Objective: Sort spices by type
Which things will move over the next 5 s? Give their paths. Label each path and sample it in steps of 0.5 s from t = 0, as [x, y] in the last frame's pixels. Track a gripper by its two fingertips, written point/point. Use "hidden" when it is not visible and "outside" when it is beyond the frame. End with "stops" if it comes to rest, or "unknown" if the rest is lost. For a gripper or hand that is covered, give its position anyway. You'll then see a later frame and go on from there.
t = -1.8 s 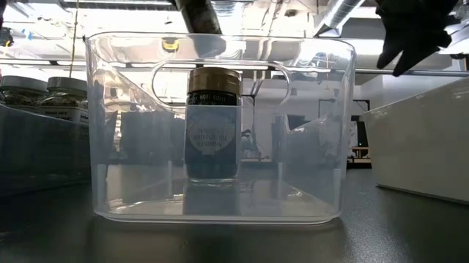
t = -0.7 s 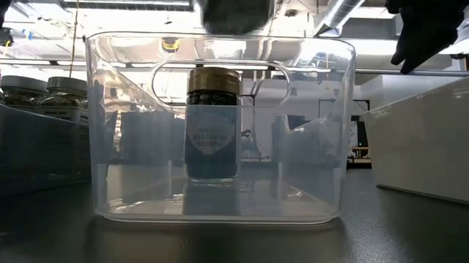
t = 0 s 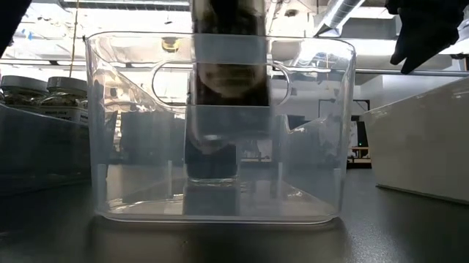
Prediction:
furikake jar with gold lid: [230, 62] [225, 97] [245, 100] [242, 101] [231, 103] [246, 100] [255, 103] [252, 115] [244, 117] stops
robot's left gripper: [223, 62]/[224, 26] [221, 91]/[219, 65] [238, 94]/[240, 72] [239, 95]/[239, 73] [225, 96]/[228, 75] [233, 95]/[240, 72] [240, 92]/[252, 64] [242, 108]/[254, 84] [236, 111]/[248, 91] [232, 105]/[246, 81] [227, 79]/[241, 47]

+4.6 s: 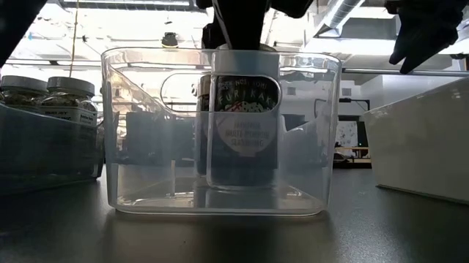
robot's left gripper: [229, 99]/[243, 73] [226, 74]/[239, 41] [216, 40]/[225, 1] [210, 31]/[218, 2] [226, 27]/[228, 5] [180, 47]/[178, 27] [130, 38]/[127, 14] [115, 49]/[113, 28] [118, 51]/[116, 30] stops
robot's right gripper: [390, 64]/[401, 72] [390, 64]/[401, 72] [391, 64]/[401, 72] [388, 62]/[399, 72] [385, 59]/[396, 70] [380, 55]/[392, 68] [373, 66]/[393, 79] [405, 66]/[431, 69] [409, 78]/[441, 82] [417, 87]/[444, 90] [412, 89]/[446, 91]

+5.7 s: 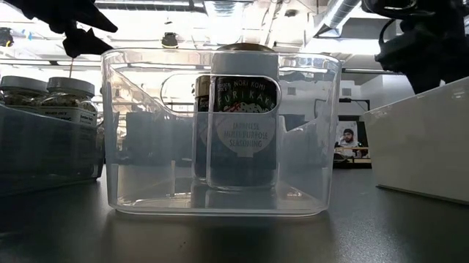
furikake jar with gold lid: hidden hidden hidden hidden [410, 119] [372, 117] [303, 119] hidden hidden hidden hidden
robot's left gripper: [118, 52]/[117, 30] [118, 52]/[118, 31] [118, 52]/[118, 30] [117, 53]/[119, 30] [117, 54]/[118, 31] [117, 53]/[118, 31] [117, 53]/[119, 32] [116, 55]/[117, 34] [115, 57]/[114, 38] [115, 56]/[113, 40] [112, 61]/[109, 46]
robot's right gripper: [426, 109]/[462, 110] [439, 111]/[466, 114] [444, 111]/[464, 114] [446, 111]/[457, 115] [426, 104]/[437, 109] [366, 89]/[380, 99] [294, 87]/[306, 95] [265, 93]/[276, 99] [278, 66]/[286, 76] outside outside

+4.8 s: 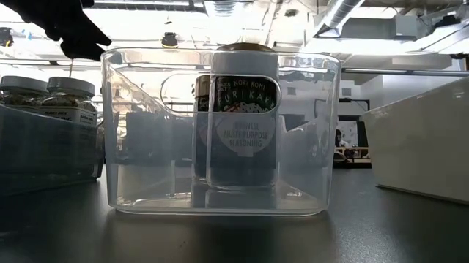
furikake jar with gold lid: hidden hidden [232, 7] [241, 8] [248, 9] hidden hidden hidden hidden hidden hidden
robot's left gripper: [114, 59]/[111, 43] [108, 66]/[105, 52] [108, 66]/[105, 52] [107, 66]/[105, 49] [110, 70]/[109, 54] [120, 71]/[121, 54] [121, 79]/[123, 64] [143, 71]/[145, 57] [194, 59]/[199, 44] [242, 86]/[255, 74] [244, 115]/[257, 107]
robot's right gripper: outside outside outside outside [261, 18]/[280, 37] [253, 107]/[265, 112] [247, 110]/[259, 116] [264, 53]/[277, 68] [339, 28]/[349, 38] [365, 48]/[375, 60] [368, 50]/[374, 61]

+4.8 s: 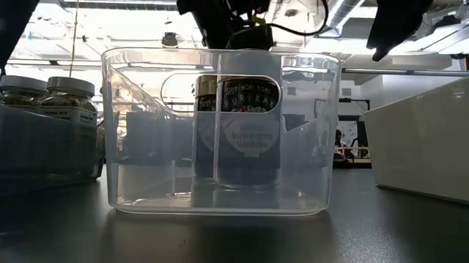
furikake jar with gold lid: hidden hidden hidden hidden hidden [206, 16] [175, 8] [165, 8] [183, 29] [193, 51] [199, 72]
robot's left gripper: [247, 109]/[260, 100] [247, 115]/[259, 107] [244, 133]/[262, 125] [247, 130]/[261, 124] [240, 92]/[248, 82] [210, 5]/outside outside outside [205, 28]/outside [211, 54]/[204, 6] [221, 62]/[216, 21]
robot's right gripper: [367, 50]/[375, 61] [368, 50]/[374, 61] [367, 50]/[373, 60] [366, 49]/[373, 60] [366, 49]/[373, 60] [366, 49]/[372, 60] [365, 52]/[374, 63] [370, 62]/[378, 70] stops

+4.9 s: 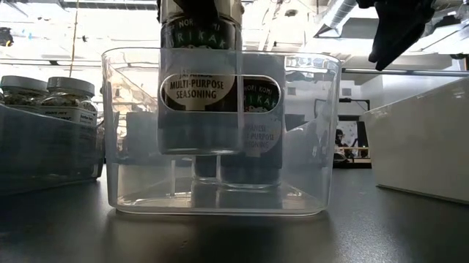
furikake jar with gold lid: [201, 69] [194, 85] [188, 103] [188, 107] [177, 102] [176, 105] stops
robot's left gripper: [220, 61]/[216, 21] [213, 80]/[205, 43] [212, 94]/[208, 57] [209, 96]/[204, 62] [198, 95]/[194, 52] [200, 97]/[194, 47] [204, 77]/[198, 20] [190, 34]/outside [165, 2]/outside [108, 3]/outside [102, 15]/outside
robot's right gripper: [370, 62]/[378, 70] [369, 61]/[377, 70] [365, 59]/[374, 69] [363, 57]/[372, 68] [363, 57]/[372, 68] [360, 55]/[370, 67] [360, 55]/[370, 67] [360, 55]/[370, 67] [339, 37]/[352, 58] [269, 42]/[292, 68] [213, 40]/[235, 59]

